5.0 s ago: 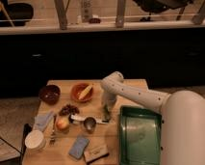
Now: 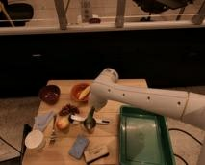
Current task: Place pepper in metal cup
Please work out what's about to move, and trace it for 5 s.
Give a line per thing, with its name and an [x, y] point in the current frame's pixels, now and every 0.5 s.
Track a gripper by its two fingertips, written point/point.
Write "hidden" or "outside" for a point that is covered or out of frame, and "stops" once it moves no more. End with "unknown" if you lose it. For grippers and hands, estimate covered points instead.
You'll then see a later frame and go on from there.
green pepper: [91, 115] [90, 116] [89, 116] [88, 117] [88, 117] [87, 117] [86, 118] [85, 118] [84, 119] [83, 119] [83, 120]
robot's right gripper: [94, 110]/[93, 109] [89, 112]/[87, 111] [87, 113]/[86, 112] [86, 114]/[85, 113] [85, 114]/[84, 113] [85, 114]/[83, 114] [84, 114]/[83, 114] stops

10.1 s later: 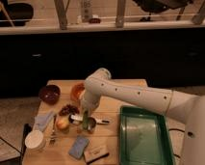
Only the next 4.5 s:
green pepper: [86, 120] [86, 121] [86, 121] [86, 121] [86, 121] [86, 122] [86, 122] [86, 122] [86, 123] [87, 124]
robot's right gripper: [85, 116]/[84, 115] [85, 116]/[84, 116] [85, 116]/[84, 116] [85, 117]/[84, 116] [85, 117]/[84, 116] [85, 117]/[84, 116] [86, 117]/[84, 117] [86, 117]/[84, 117] [86, 119]/[85, 118] [87, 120]/[86, 120]

